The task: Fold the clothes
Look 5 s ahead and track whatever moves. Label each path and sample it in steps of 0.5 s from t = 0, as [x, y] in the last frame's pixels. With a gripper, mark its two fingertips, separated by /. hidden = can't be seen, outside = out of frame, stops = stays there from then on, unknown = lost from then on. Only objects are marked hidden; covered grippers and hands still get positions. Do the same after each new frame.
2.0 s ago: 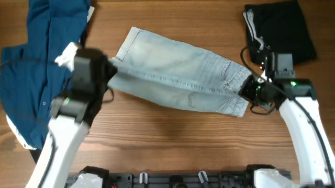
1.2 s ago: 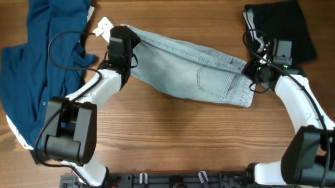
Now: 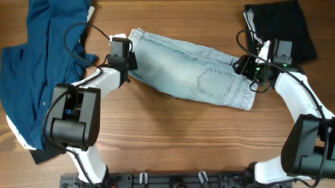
light blue denim shorts: [189, 70] [181, 75] [178, 77] [176, 79] [171, 80] [164, 79] [163, 79] [173, 74] [161, 77] [151, 82] [150, 82]
robot's left gripper: [122, 56]/[126, 56] [111, 78]/[116, 76] [109, 94]/[118, 88] [110, 86]/[122, 82] [111, 82]/[118, 80] [105, 73]/[112, 71] [107, 81]/[107, 81] [115, 80]/[115, 80] [119, 80]/[119, 80] stops
robot's right gripper: [233, 66]/[246, 74] [229, 67]/[242, 75] [231, 71]/[249, 79] [229, 78]/[247, 86] [222, 77]/[237, 83] [219, 73]/[229, 76] [223, 76]/[223, 76] [234, 59]/[235, 60] [193, 56]/[194, 56] [154, 66]/[156, 66] [126, 72]/[144, 66]

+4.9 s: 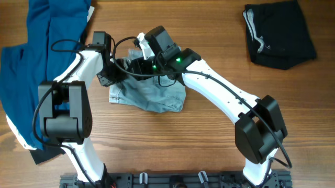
light blue denim shorts: [150, 82] [150, 83] [151, 82] [151, 82] [151, 82] [152, 82] [152, 81] [155, 79] [160, 76] [164, 74] [164, 74]
robot's left gripper: [121, 79]/[121, 79] [120, 82]/[121, 81] [97, 61]/[113, 52] [128, 61]/[131, 60] [137, 78]/[137, 78] [134, 94]/[134, 94] [132, 87]/[132, 86] [102, 62]/[107, 59] [95, 63]/[102, 59] [89, 62]/[96, 58] [58, 68]/[69, 56]
robot's right gripper: [129, 70]/[142, 66] [142, 57]/[162, 53] [165, 71]/[175, 69] [171, 80]/[171, 80] [179, 67]/[182, 68] [176, 69]/[186, 71] [177, 71]/[188, 73] [159, 87]/[175, 82] [164, 82]/[181, 79] [203, 58]/[225, 59] [189, 47]/[213, 43]

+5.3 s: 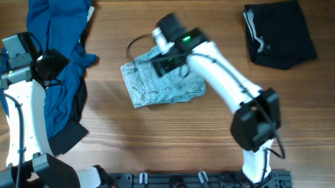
light blue denim shorts: [164, 74] [164, 74] [184, 65] [197, 60] [199, 59] [203, 57] [215, 51] [260, 26] [307, 10] [320, 19] [313, 18]
robot's left gripper: [48, 73]/[61, 58] [43, 79]/[55, 63] stops
robot's right gripper: [154, 71]/[175, 58] [149, 89]/[167, 75] [173, 72]/[194, 63] [162, 71]/[183, 62] [161, 78]/[181, 68] [174, 70]/[175, 69] [192, 48]/[194, 48] outside outside outside outside

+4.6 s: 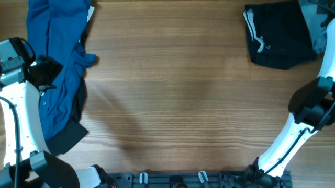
light blue denim shorts: [320, 22] [311, 17] [291, 22] [271, 27] stops
folded black garment: [279, 34] [278, 35] [273, 36] [268, 36] stops
robot's right gripper: outside outside [247, 30]/[258, 27] [234, 26]/[259, 22] [259, 12]/[292, 13] [268, 10]/[303, 17] [277, 1]/[315, 6] [252, 55]/[283, 56] [233, 94]/[259, 91] stops

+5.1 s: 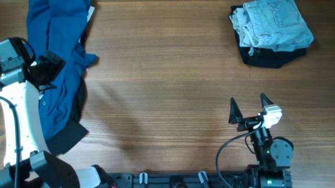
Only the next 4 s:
robot's left gripper: [43, 84]/[59, 62] [47, 76]/[66, 54] [49, 61]/[76, 44] [62, 86]/[88, 77] [62, 98]/[89, 91] [69, 98]/[94, 92] [77, 104]/[100, 97] stops

